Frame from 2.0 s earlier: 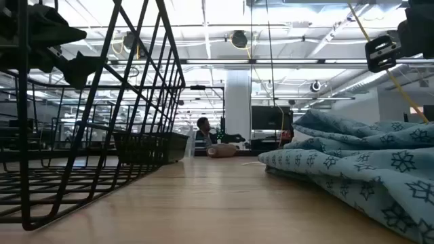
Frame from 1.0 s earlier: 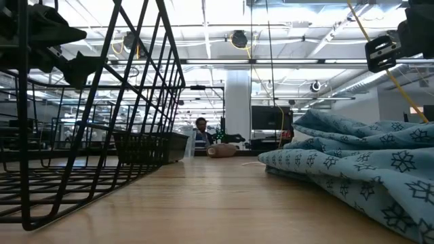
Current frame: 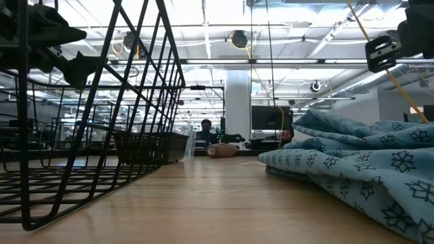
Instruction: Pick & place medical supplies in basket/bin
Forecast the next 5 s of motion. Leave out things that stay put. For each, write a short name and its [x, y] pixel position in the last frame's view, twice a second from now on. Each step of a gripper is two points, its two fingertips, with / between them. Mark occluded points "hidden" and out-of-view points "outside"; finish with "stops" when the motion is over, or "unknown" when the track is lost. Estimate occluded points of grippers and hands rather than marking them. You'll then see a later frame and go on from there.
robot's right gripper: [419, 40]/[419, 40] [419, 40]/[419, 40] [419, 40]/[419, 40] [419, 39]/[419, 39] [419, 39]/[419, 40] [419, 33]/[419, 33] [413, 13]/[413, 13] [361, 25]/[361, 25] outside outside outside

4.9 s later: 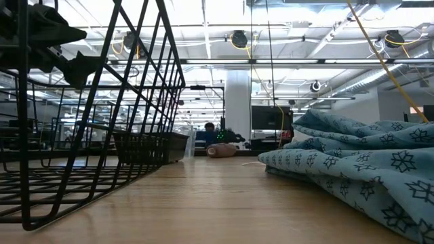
blue snowflake-patterned cloth: [370, 166] [370, 166] [370, 166] [366, 166] [352, 166] [341, 169] [333, 171] [337, 155] [359, 101] [358, 69] [332, 24]
robot's right gripper: outside outside outside outside outside outside outside [416, 113]/[416, 113] outside outside outside

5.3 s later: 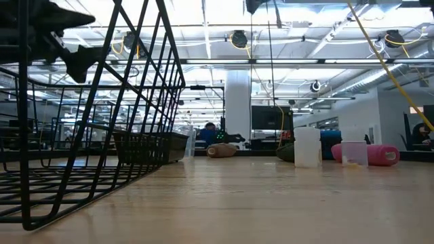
blue snowflake-patterned cloth: [319, 0] [306, 0] hidden hidden hidden hidden hidden hidden hidden hidden hidden
robot's left gripper: [114, 49]/[97, 20] [120, 76]/[118, 47] [130, 52]/[121, 15] outside outside outside outside outside outside outside outside

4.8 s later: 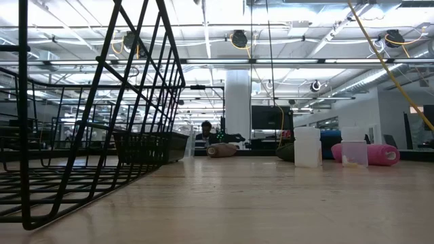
blue snowflake-patterned cloth: hidden hidden [254, 0] [240, 0] [225, 0] [219, 0] [193, 0] [159, 0] [90, 0] [66, 23] [72, 52]

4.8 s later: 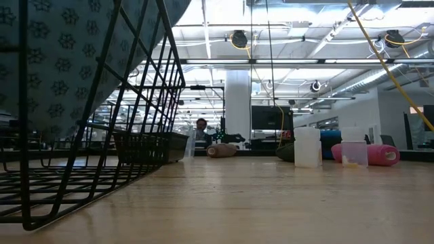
blue snowflake-patterned cloth: [72, 46] [71, 60] [78, 70] [83, 79] [83, 84] [81, 92] [80, 92] [77, 95] [68, 109] [69, 118] [69, 116]
robot's left gripper: outside outside outside outside outside outside outside [145, 11]/outside [102, 103]/[89, 98] [86, 142]/[71, 145] [110, 58]/[106, 40]

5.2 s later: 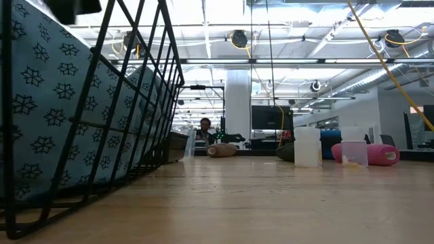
blue snowflake-patterned cloth: [69, 115] [72, 123] [70, 124] [69, 125] [69, 125] [71, 123] [73, 121] [74, 127] [74, 136] [75, 130] [75, 130]
robot's left gripper: [74, 33]/[62, 17] outside [17, 80]/[15, 79] [56, 97]/[56, 97] [51, 160]/[51, 160] [95, 70]/[95, 70] [119, 150]/[118, 150] [120, 77]/[119, 77] [30, 103]/[30, 103] [55, 68]/[53, 66] [110, 4]/[109, 3]

